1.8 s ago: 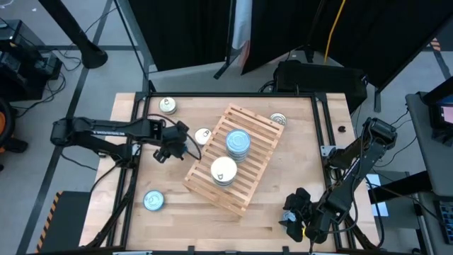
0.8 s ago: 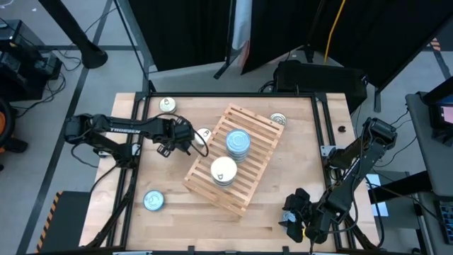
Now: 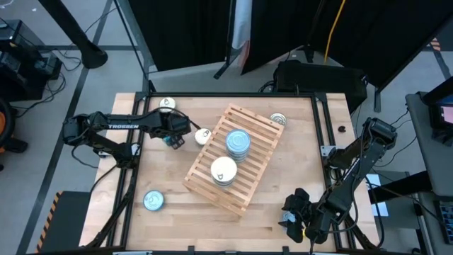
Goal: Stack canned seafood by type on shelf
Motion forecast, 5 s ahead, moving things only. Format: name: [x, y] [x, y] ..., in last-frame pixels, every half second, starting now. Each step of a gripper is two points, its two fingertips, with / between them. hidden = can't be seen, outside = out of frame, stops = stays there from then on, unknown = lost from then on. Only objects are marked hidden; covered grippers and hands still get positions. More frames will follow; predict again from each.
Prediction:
blue tuna can: [171, 137] [171, 135] [171, 135] hidden [189, 107] [198, 122] [209, 148] [210, 157] [213, 157] [215, 154] [224, 154]
robot's left gripper: [166, 123]/[174, 134] [164, 127]/[175, 135] [171, 127]/[177, 132] [174, 120]/[178, 125] [178, 94]/[179, 103] [205, 120]/[200, 128] [209, 142]/[204, 148] [207, 153]/[202, 159] [214, 152]/[210, 158] [213, 147]/[209, 153] [213, 138]/[206, 149]
robot's right gripper: [279, 223]/[282, 210] [279, 225]/[282, 212] [280, 227]/[283, 213] [275, 239]/[274, 224] [256, 209]/[259, 189] [239, 178]/[242, 167] [229, 175]/[225, 181] [221, 164]/[215, 173] [215, 154]/[208, 162] [213, 153]/[209, 156] [217, 150]/[213, 153]

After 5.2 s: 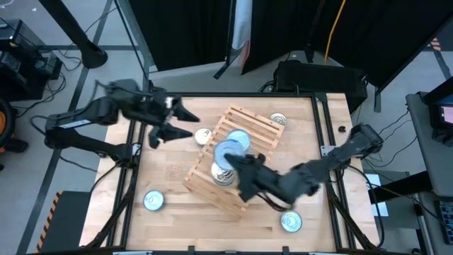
blue tuna can: [229, 154] [278, 125] [281, 122] [267, 127] [260, 132] [259, 133] [256, 132] [254, 132] stops
robot's left gripper: [201, 121]/[194, 135] [188, 125]/[184, 142] [202, 135]/[200, 150] [202, 139]/[199, 155] stops
robot's right gripper: [227, 152]/[224, 154] [276, 124]/[279, 117] [278, 126]/[278, 119] [263, 131]/[263, 124] [257, 134]/[256, 127] [256, 138]/[254, 126] [255, 137]/[253, 130] [252, 135]/[251, 127] [252, 137]/[251, 129] [254, 145]/[251, 129] [264, 149]/[264, 131]

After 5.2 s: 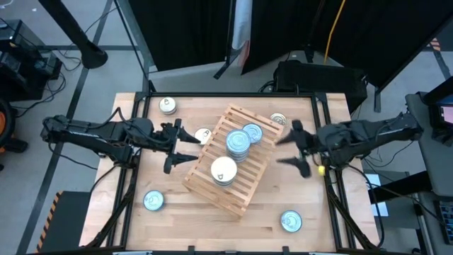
robot's left gripper: [201, 142]/[198, 158] [197, 163]/[191, 179] [194, 172]/[189, 189] [195, 177]/[191, 193] stops
robot's right gripper: [275, 160]/[273, 145] [284, 211]/[283, 200] [286, 216]/[286, 215] [282, 214]/[282, 214] [283, 214]/[283, 214] [285, 216]/[285, 216] [283, 214]/[283, 214] [282, 215]/[282, 215] [281, 213]/[281, 213] stops

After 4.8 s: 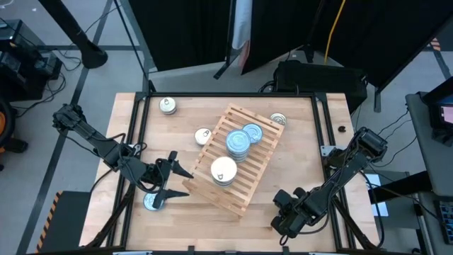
blue tuna can: hidden hidden hidden hidden hidden hidden [291, 228] [292, 229] [293, 222] [293, 216] [293, 211]
robot's right gripper: [282, 212]/[282, 212] [283, 210]/[283, 210] [283, 207]/[283, 207] [282, 208]/[282, 208] [281, 206]/[281, 206] [283, 214]/[283, 213] [301, 226]/[301, 226] [302, 231]/[302, 231] [305, 232]/[305, 232] [302, 231]/[302, 231] [301, 223]/[301, 223]

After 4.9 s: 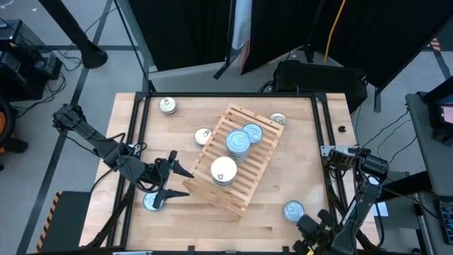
robot's left gripper: [194, 178]/[190, 195] [195, 177]/[190, 195] [195, 177]/[190, 195] [195, 177]/[190, 195] [195, 177]/[190, 195] [195, 177]/[190, 194] [195, 173]/[192, 191] [196, 170]/[192, 188] [196, 167]/[194, 185] stops
robot's right gripper: [303, 228]/[303, 228] [299, 218]/[299, 218] [301, 221]/[301, 221] [300, 227]/[300, 227] [305, 238]/[305, 238] [294, 239]/[292, 230] [301, 230]/[291, 216] [299, 222]/[289, 211] [292, 226]/[288, 220] [283, 235]/[280, 228] [265, 211]/[262, 202]

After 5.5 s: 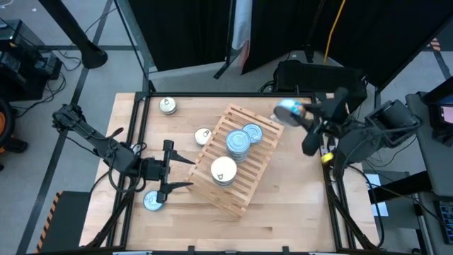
blue tuna can: [290, 112] [284, 117] [268, 125] [262, 127] [256, 128] [254, 129] [253, 130] [253, 130] [251, 129] [249, 129] [248, 128]
robot's left gripper: [196, 164]/[193, 184] [194, 161]/[192, 182] [194, 161]/[192, 181] [194, 161]/[192, 181] [194, 161]/[192, 182] [194, 161]/[192, 182] [194, 162]/[192, 182] [194, 162]/[192, 182] [194, 162]/[193, 182] [194, 161]/[193, 181] [191, 151]/[193, 169]
robot's right gripper: [291, 116]/[296, 108] [288, 118]/[294, 115] [274, 125]/[278, 125] [267, 125]/[271, 126] [259, 127]/[264, 128] [257, 128]/[263, 129] [252, 131]/[264, 129] [250, 135]/[264, 129] [249, 143]/[261, 131] [255, 142]/[266, 129] [266, 167]/[272, 152]

